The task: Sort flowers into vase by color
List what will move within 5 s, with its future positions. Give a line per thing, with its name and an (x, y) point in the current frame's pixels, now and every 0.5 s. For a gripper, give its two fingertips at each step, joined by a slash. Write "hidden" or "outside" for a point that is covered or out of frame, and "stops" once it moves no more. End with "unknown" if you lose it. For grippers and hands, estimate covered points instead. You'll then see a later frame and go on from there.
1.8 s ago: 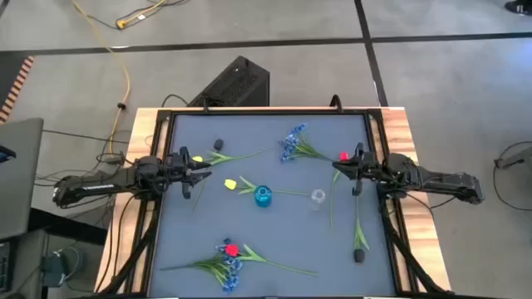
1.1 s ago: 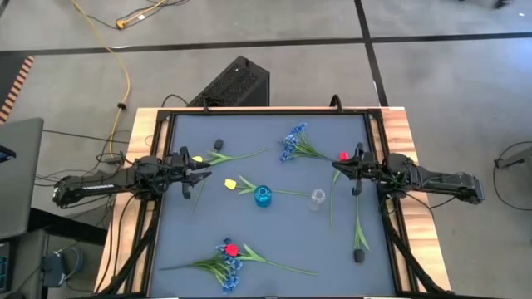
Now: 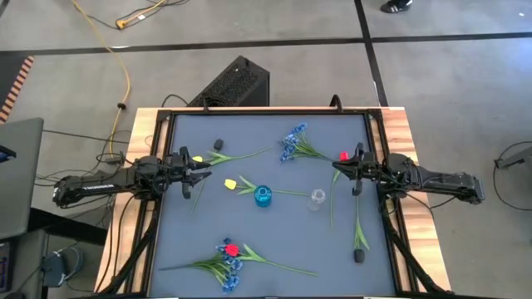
blue flower bunch: (301, 146) (301, 146) (301, 146) (301, 146) (301, 146) (301, 146) (301, 146) (301, 146) (300, 146) (289, 134) (274, 123)
robot's left gripper: (211, 167)/(211, 173) (211, 167)/(211, 173) (211, 167)/(211, 173) (208, 156)/(210, 163) (212, 159)/(214, 166) stops
robot's right gripper: (333, 165)/(333, 163) (333, 165)/(333, 163) (333, 165)/(333, 163) (335, 155)/(336, 153) (338, 149)/(338, 147) (325, 146)/(326, 144) (317, 148)/(321, 143) (318, 158)/(322, 151) (317, 162)/(320, 156) (307, 146)/(308, 145) (288, 141)/(288, 140)

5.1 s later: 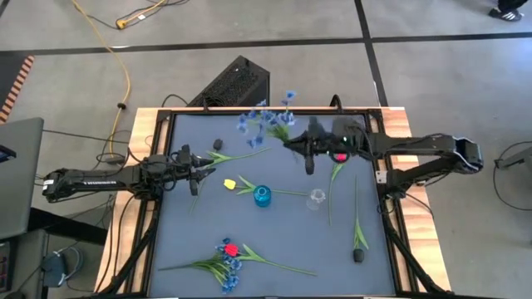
blue flower bunch: (270, 127) (265, 169) (258, 173) (249, 173) (243, 170) (244, 173) (244, 177) stops
robot's left gripper: (214, 163)/(216, 169) (215, 165)/(216, 171) (215, 180)/(216, 186) (214, 180)/(214, 187) (215, 181)/(214, 188) (215, 182)/(215, 188) (214, 181)/(215, 187) (214, 181)/(215, 188) (214, 191)/(213, 198) (209, 219)/(205, 227) (196, 247)/(193, 256)
robot's right gripper: (283, 146)/(283, 145) (262, 184)/(262, 182) (257, 191)/(257, 189) (251, 185)/(251, 183) (249, 181)/(249, 179) (251, 183)/(252, 181) (253, 189)/(253, 184) (261, 192)/(262, 181) (275, 198)/(277, 186) (284, 230)/(284, 217) (282, 235)/(282, 221)

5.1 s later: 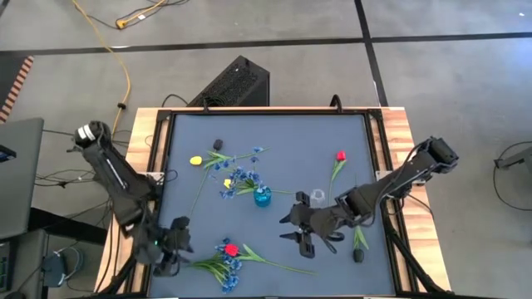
blue flower bunch: (216, 266) (216, 266) (216, 266) (219, 269) (222, 273) (217, 252) (218, 264) (220, 283) (224, 282) (232, 252) (236, 245)
red tulip: (261, 259) (261, 259) (261, 259) (263, 259) (270, 260) (274, 258) stops
robot's left gripper: (192, 253)/(189, 262) (185, 267)/(183, 277) (195, 259)/(192, 272) (197, 267)/(195, 275) (207, 269)/(207, 269) (201, 245)/(201, 246) (211, 255)/(211, 255) (227, 289)/(227, 290) (218, 269)/(218, 270) (227, 249)/(227, 250) (236, 237)/(235, 238)
robot's right gripper: (280, 238)/(280, 224) (271, 257)/(271, 244) (269, 256)/(269, 242) (269, 255)/(269, 241) (270, 258)/(270, 244) (270, 257)/(270, 243) (256, 263)/(254, 248) (250, 273)/(248, 258) (243, 277)/(240, 260) (234, 256)/(232, 240) (231, 250)/(230, 234)

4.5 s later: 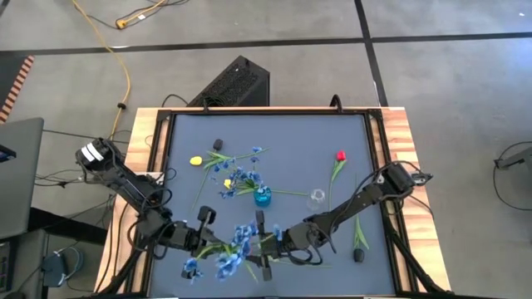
blue flower bunch: (232, 252) (236, 245) (239, 238) (246, 242) (268, 204) (274, 181) (272, 176) (271, 175) (272, 175) (266, 174) (260, 182)
robot's left gripper: (227, 249)/(227, 250) (236, 237)/(235, 238) (236, 236)/(236, 237) (231, 233)/(229, 244) (224, 240)/(222, 253) stops
robot's right gripper: (234, 256)/(232, 240) (231, 250)/(230, 234) (229, 239)/(229, 234) (238, 242)/(238, 240) (265, 214)/(265, 212) (264, 188)/(265, 186) (262, 185)/(263, 184) (262, 187)/(263, 185) (265, 181)/(266, 180) (264, 183)/(265, 182) (263, 190)/(264, 186)

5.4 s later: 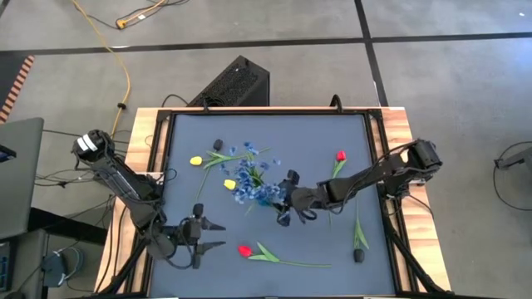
black tulip: (209, 169) (209, 169) (209, 169) (209, 169) (212, 167) (213, 156) (206, 153) (200, 140) (219, 146) (229, 183) (257, 193)
yellow tulip: (224, 157) (224, 157) (224, 157) (226, 158) (234, 159) (234, 151) (233, 149) (232, 154) stops
robot's left gripper: (226, 229)/(226, 241) (224, 191)/(228, 200) (204, 171)/(212, 176) (204, 172)/(211, 175) (211, 176)/(211, 176) (199, 155)/(199, 155) (199, 153)/(199, 153) (186, 140)/(186, 140) (199, 132)/(199, 132) (227, 189)/(227, 189) (250, 195)/(250, 195)
robot's right gripper: (266, 204)/(269, 191) (284, 213)/(285, 198) (298, 214)/(297, 198) (304, 212)/(302, 196) (304, 213)/(303, 198) (304, 220)/(303, 204) (303, 219)/(302, 203) (302, 217)/(301, 201) (299, 215)/(297, 198) (281, 211)/(278, 189) (258, 209)/(255, 187)

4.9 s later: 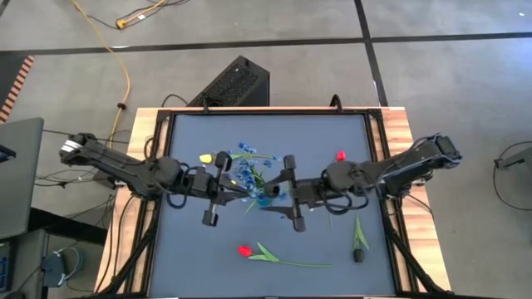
black tulip: (257, 193) (259, 193) (283, 197) (312, 203) (314, 184) (303, 168) (295, 166) (290, 167) (283, 168) (280, 172) (279, 173)
robot's left gripper: (249, 194)/(249, 194) (250, 195)/(250, 195) (246, 188)/(245, 193) (212, 168)/(211, 178) (219, 177)/(220, 185) (223, 185)/(224, 192) (232, 189)/(233, 196) (245, 193)/(246, 200) (252, 199)/(253, 206) (252, 198)/(253, 206) (252, 204)/(252, 211)
robot's right gripper: (261, 209)/(258, 187) (255, 206)/(253, 189) (260, 198)/(260, 196) (313, 227)/(312, 225) (303, 180)/(303, 179) (296, 168)/(296, 167) (288, 166)/(288, 165) (287, 168)/(287, 167) (278, 168)/(278, 167) (274, 173)/(274, 171) (279, 177)/(281, 167)

